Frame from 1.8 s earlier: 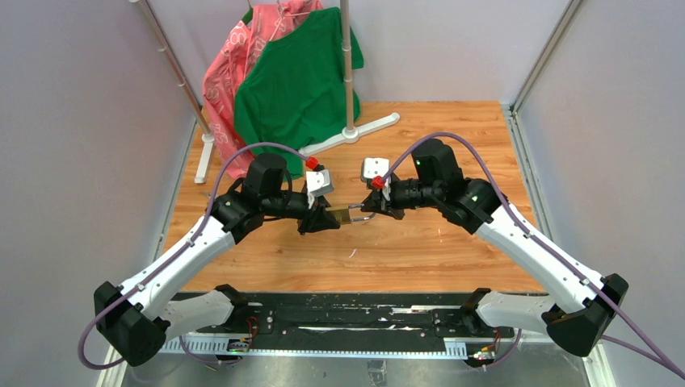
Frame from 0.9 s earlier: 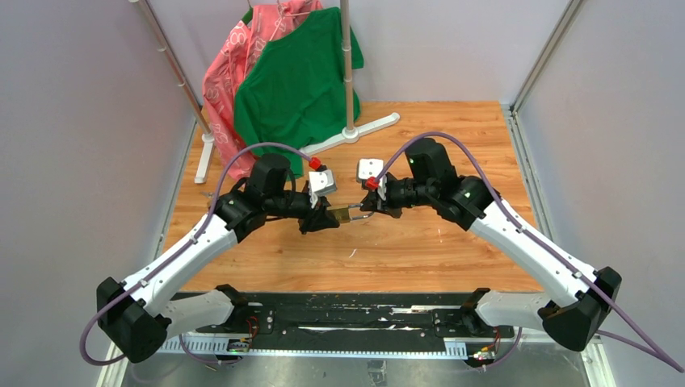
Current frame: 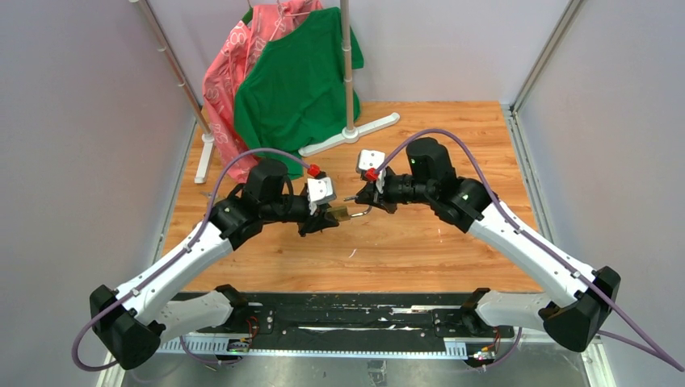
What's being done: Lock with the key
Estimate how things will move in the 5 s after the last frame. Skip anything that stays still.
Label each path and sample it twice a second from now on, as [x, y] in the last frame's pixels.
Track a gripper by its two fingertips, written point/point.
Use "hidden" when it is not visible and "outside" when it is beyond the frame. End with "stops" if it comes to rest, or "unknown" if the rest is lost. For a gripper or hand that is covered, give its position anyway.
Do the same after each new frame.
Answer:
robot's left gripper: [340, 218]/[340, 223] [345, 212]/[346, 217] stops
robot's right gripper: [354, 198]/[354, 198] [360, 196]/[360, 195] [366, 192]/[366, 192] [366, 192]/[367, 191] [365, 193]/[365, 193] [369, 187]/[369, 187] [367, 194]/[367, 193] [366, 194]/[366, 194] [366, 195]/[366, 195] [364, 200]/[364, 200] [363, 201]/[363, 200]

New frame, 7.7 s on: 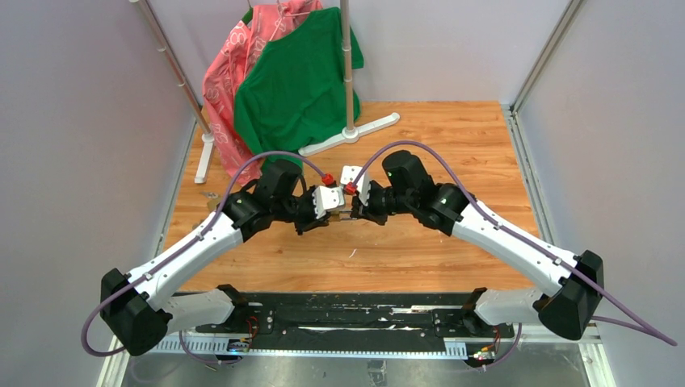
brass padlock: [341, 215] [342, 210] [343, 205] [344, 201] [345, 196] [346, 191] [347, 186] [348, 186] [347, 189] [347, 193] [347, 197]
robot's left gripper: [330, 218]/[331, 223] [342, 218]/[343, 222] [348, 206]/[349, 211] [348, 206]/[349, 211] [349, 208]/[350, 212] [348, 195]/[351, 204] [343, 183]/[346, 193] [343, 190]/[344, 193] [347, 198]/[347, 201] [345, 203]/[345, 206] [344, 204]/[344, 207]
robot's right gripper: [348, 213]/[348, 213] [359, 202]/[359, 202] [352, 207]/[357, 183] [366, 195]/[370, 172] [363, 194]/[363, 193] [363, 183]/[363, 183] [362, 171]/[362, 171] [361, 173]/[361, 172] [364, 187]/[364, 187] [359, 189]/[359, 189] [360, 191]/[360, 190]

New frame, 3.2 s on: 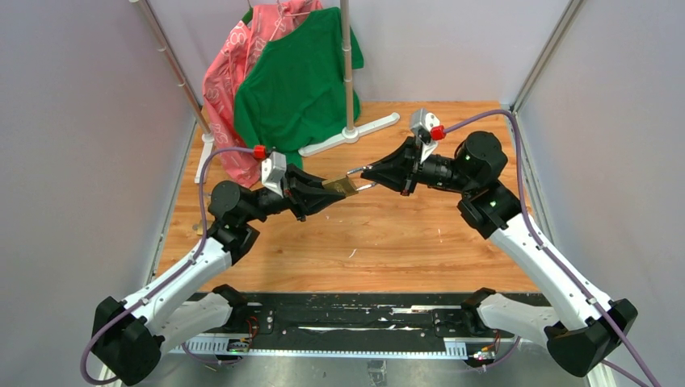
brass padlock: [348, 184] [348, 188] [347, 191] [347, 195] [347, 199] stops
robot's left gripper: [344, 189]/[345, 191] [344, 194]/[345, 197] [347, 202]/[347, 205] [344, 204]/[344, 206] [344, 206]/[344, 208] [343, 205]/[344, 208] [342, 208]/[343, 211] [342, 210]/[342, 213] [341, 212]/[341, 215] [341, 213]/[341, 216] [339, 217]/[339, 219]
robot's right gripper: [362, 169]/[362, 169] [362, 182]/[362, 181] [361, 191]/[361, 191] [359, 191]/[359, 190] [360, 191]/[360, 190] [358, 203]/[359, 195] [360, 202]/[361, 194] [358, 201]/[358, 198] [356, 200]/[357, 196] [357, 200]/[357, 200] [355, 205]/[355, 205]

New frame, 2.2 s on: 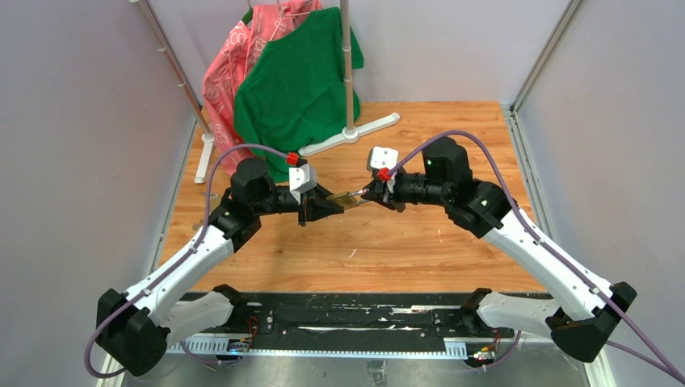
robot's left gripper: [344, 205]/[344, 208] [343, 207]/[343, 210] [342, 207]/[343, 210] [342, 211]/[342, 214] [341, 212]/[341, 215] [340, 216]/[340, 219] [338, 217]/[339, 219] [338, 215]/[339, 218] [333, 214]/[334, 217] [326, 219]/[327, 222] [323, 221]/[324, 224]
robot's right gripper: [360, 195]/[362, 190] [359, 208]/[361, 193] [359, 202]/[359, 197] [357, 200]/[357, 198] [357, 199]/[357, 198] [356, 204]/[356, 204] [354, 205]/[354, 205] [352, 206]/[352, 206] [345, 203]/[345, 203] [339, 209]/[339, 209] [335, 210]/[335, 210]

